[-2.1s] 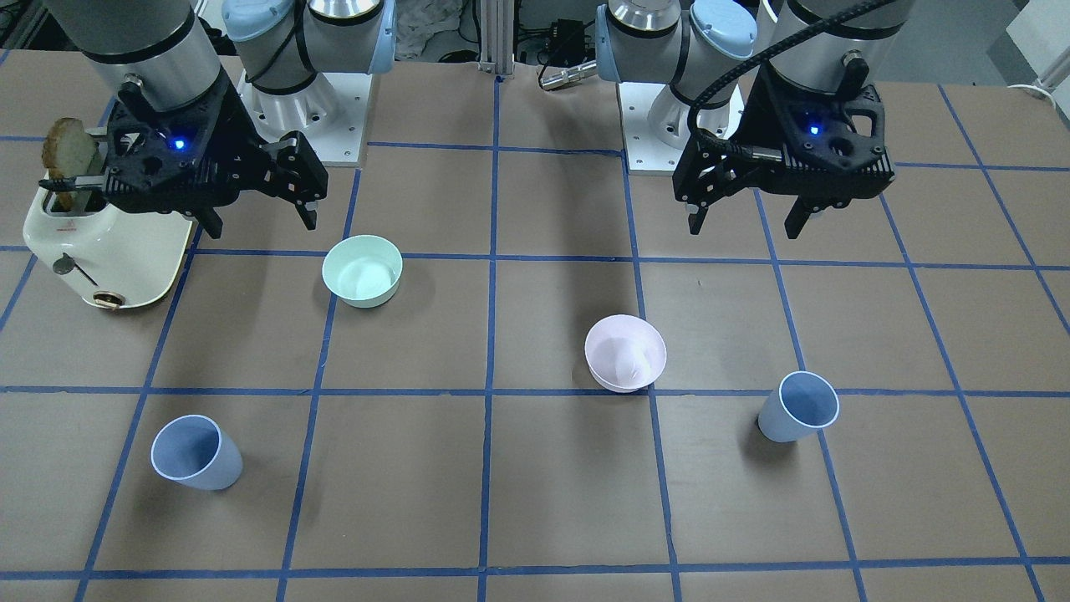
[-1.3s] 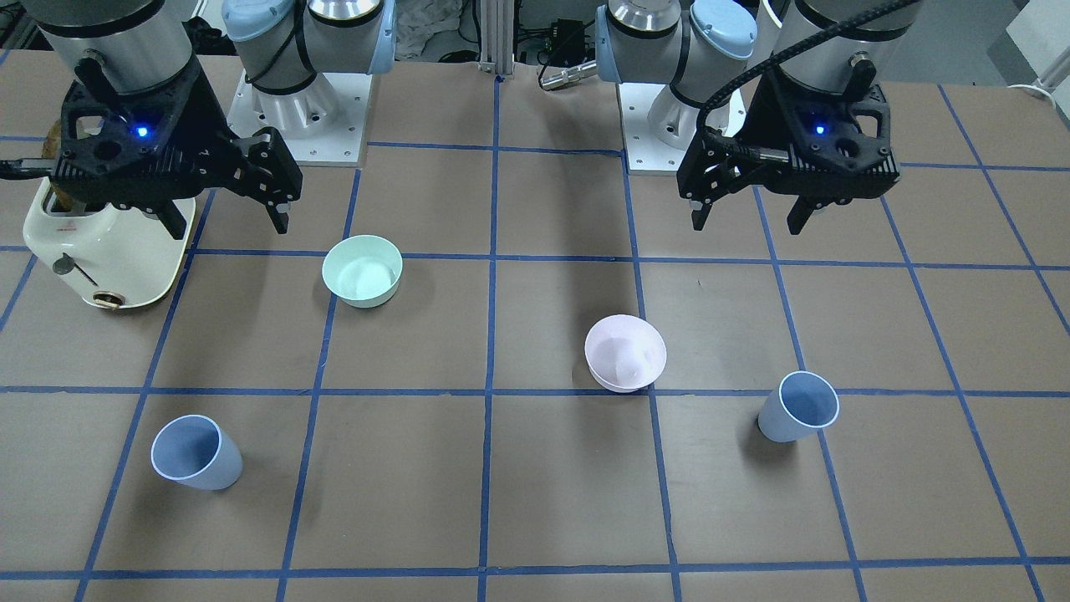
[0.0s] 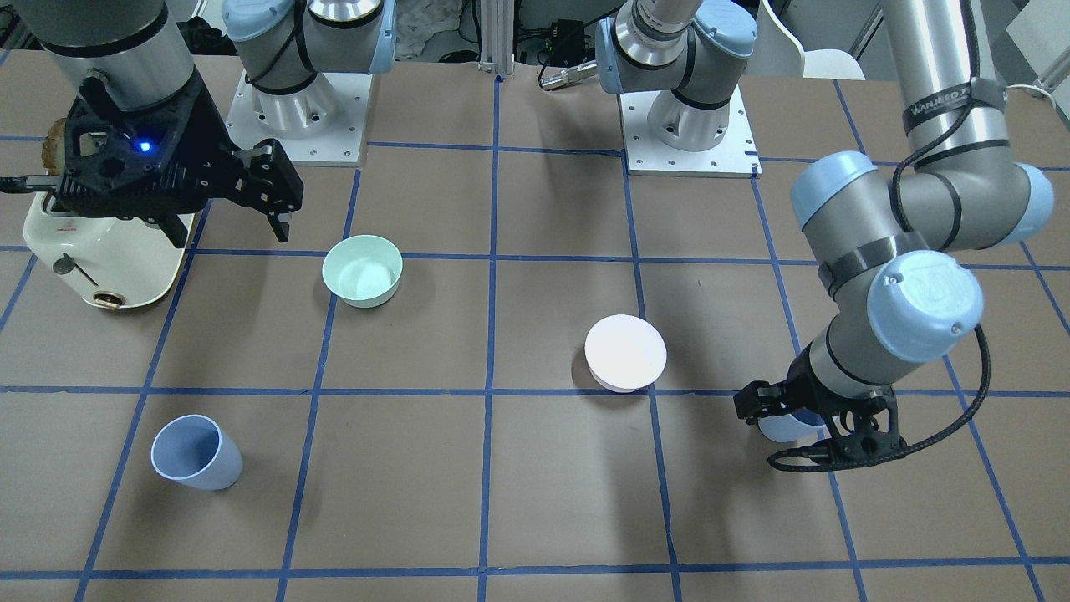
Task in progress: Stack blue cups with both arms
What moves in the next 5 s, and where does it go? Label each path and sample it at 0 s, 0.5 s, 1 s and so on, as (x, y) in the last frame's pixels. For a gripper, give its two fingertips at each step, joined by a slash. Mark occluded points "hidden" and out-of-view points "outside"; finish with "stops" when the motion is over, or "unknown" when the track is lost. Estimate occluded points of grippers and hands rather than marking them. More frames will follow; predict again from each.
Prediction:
blue cup: (797, 406) (797, 406) (745, 423) (685, 442) (626, 457) (579, 421) (532, 385) (485, 350) stops
robot's left gripper: (815, 409)/(750, 416) (793, 412)/(746, 415) (770, 418)/(767, 419) (693, 453)/(690, 453) (518, 420)/(515, 421) (471, 354)/(467, 354) (502, 346)/(449, 349) (590, 295)/(513, 294) (729, 231)/(644, 224) (746, 221)/(664, 216) (755, 215)/(673, 212)
robot's right gripper: (282, 234)/(188, 239) (264, 196)/(167, 199) (240, 162)/(136, 160) (238, 163)/(132, 166) (247, 169)/(143, 174) (243, 190)/(139, 196) (239, 192)/(137, 196) (236, 201)/(133, 206) (150, 315)/(51, 313) (110, 410)/(22, 405) (143, 439)/(64, 434)

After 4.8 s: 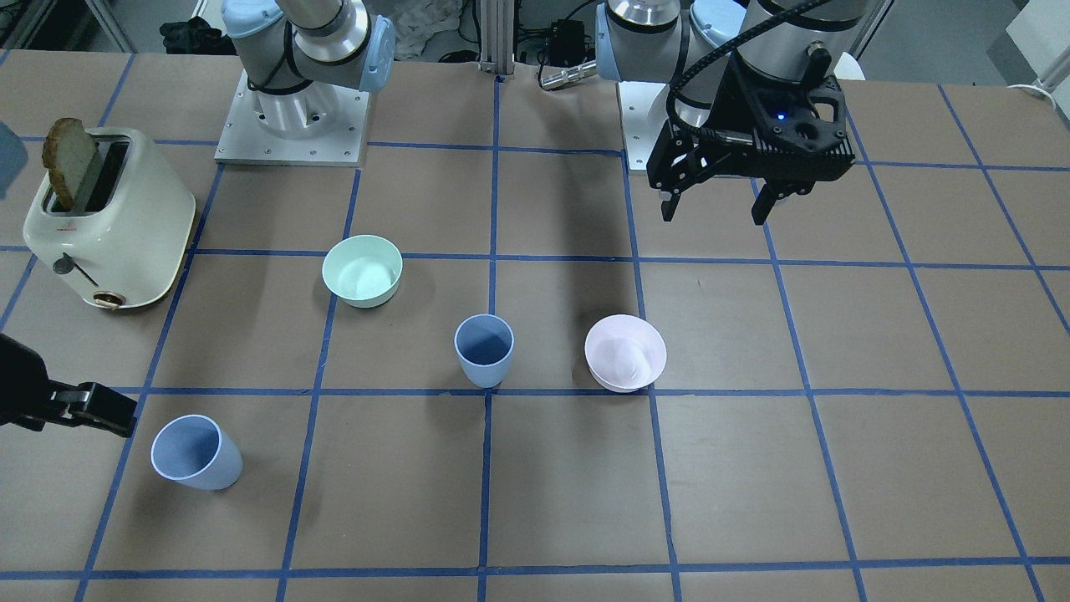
blue cup: (196, 453) (196, 453) (196, 453) (201, 449) (228, 430) (290, 396) (456, 322) (483, 312) (485, 313) (485, 320) (481, 333)
robot's left gripper: (751, 221)/(669, 218) (758, 208)/(675, 205) (760, 206)/(676, 203) (760, 202)/(676, 199) (760, 203)/(676, 200) (761, 203)/(678, 200) (762, 203)/(678, 200) (764, 202)/(680, 199) (778, 201)/(695, 200) stops
robot's right gripper: (129, 427)/(46, 422) (157, 446)/(81, 440) (184, 452)/(116, 446) (182, 452)/(153, 450) (155, 451)/(152, 450) (250, 393)/(247, 392) (430, 305)/(426, 304) (465, 291)/(462, 291) (458, 299)/(456, 299) (457, 300)/(454, 300) (469, 306)/(442, 305)

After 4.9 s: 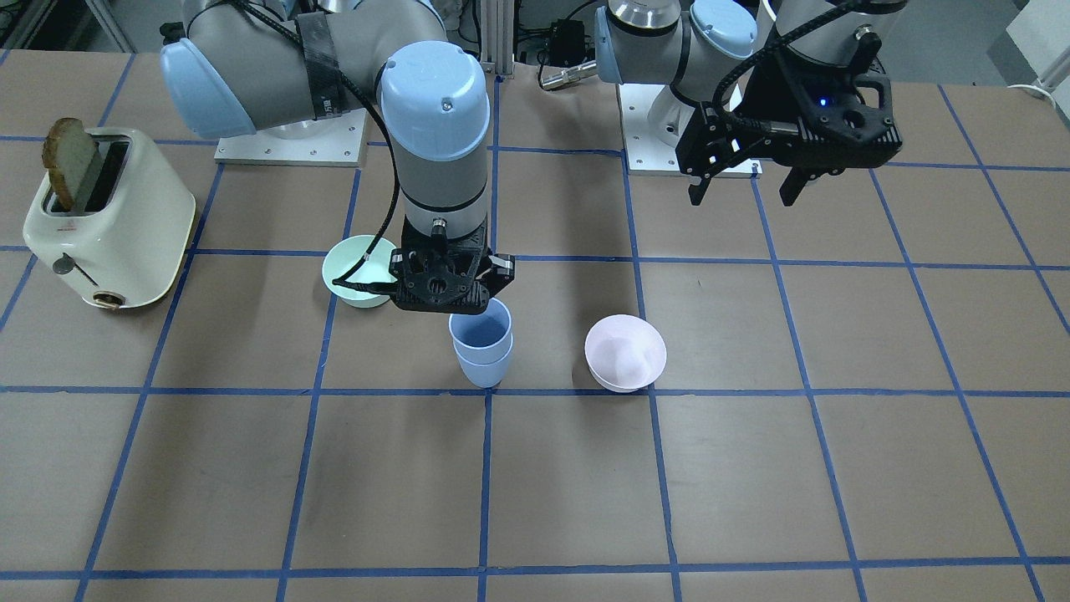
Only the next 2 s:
robot's right gripper: (466, 304)/(447, 303) (421, 335)/(348, 333) (274, 328)/(173, 324) (230, 291)/(121, 295) (253, 259)/(152, 262)

